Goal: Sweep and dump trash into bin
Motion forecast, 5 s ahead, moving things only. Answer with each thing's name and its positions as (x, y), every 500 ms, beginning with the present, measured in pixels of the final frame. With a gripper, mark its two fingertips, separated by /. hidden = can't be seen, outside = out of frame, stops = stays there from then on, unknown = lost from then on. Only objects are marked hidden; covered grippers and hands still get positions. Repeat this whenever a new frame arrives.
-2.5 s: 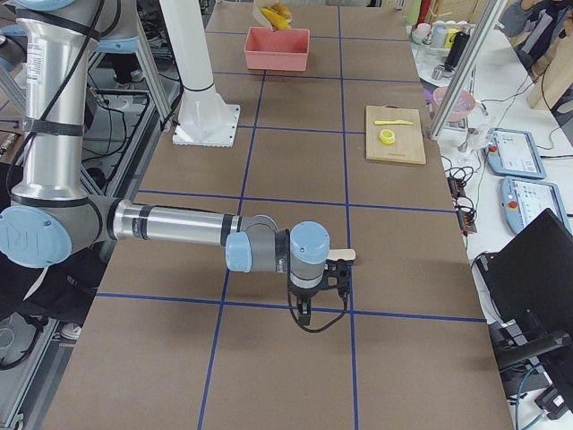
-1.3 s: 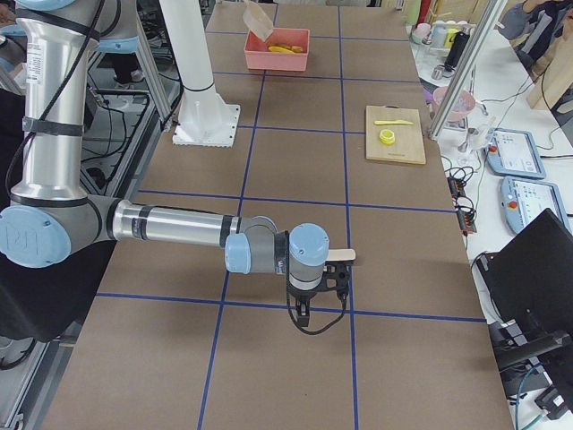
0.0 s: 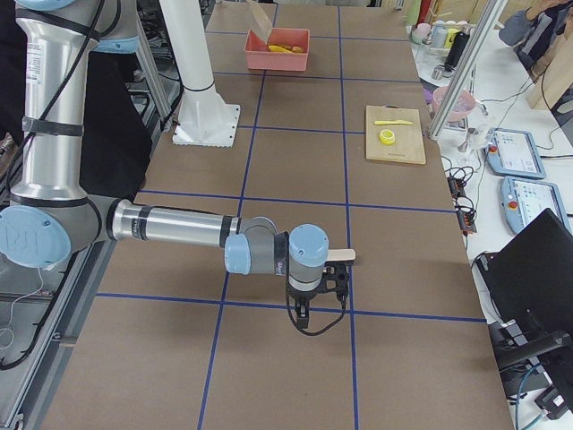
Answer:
beige dustpan: (259, 18) (265, 16) (271, 15) (289, 11) (311, 7) (330, 13) (340, 45) (324, 79) (307, 106) (298, 106) (293, 105)
robot's left gripper: outside outside outside outside outside outside/(302, 0) (315, 26)/(311, 29) (302, 63)/(296, 65) (293, 86)/(287, 87) stops

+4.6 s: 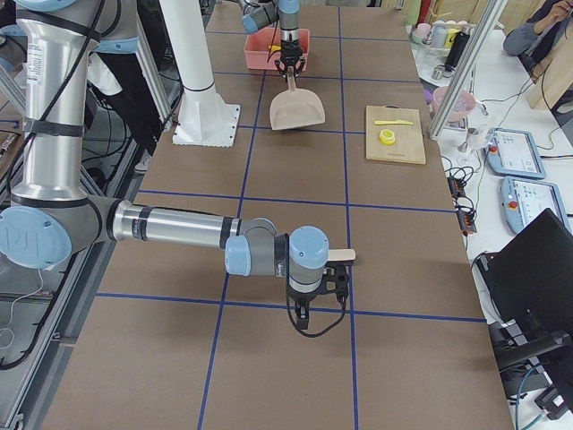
robot's left gripper: (293, 85)/(286, 85) (291, 82)/(285, 83) (288, 84)/(281, 85) (285, 86)/(278, 86) (289, 83)/(272, 84) (289, 79)/(271, 79) (297, 70)/(279, 73) (316, 49)/(301, 55) (329, 26)/(321, 36) (328, 12)/(326, 22) (318, 3)/(320, 11)

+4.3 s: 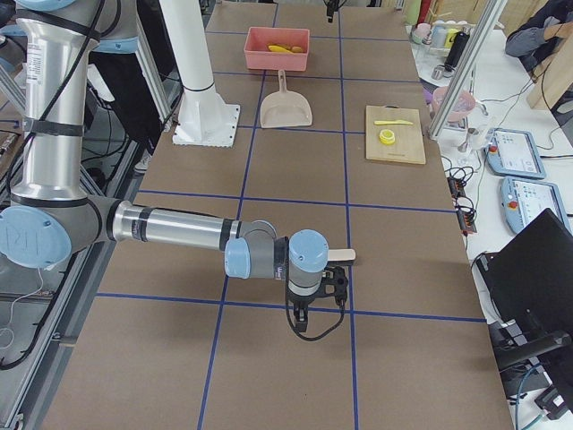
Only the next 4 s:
robot's left gripper: (333, 15)/(328, 25) (321, 6)/(321, 14) (315, 3)/(317, 10) (312, 2)/(315, 7) outside/(313, 5) outside/(311, 2) stops

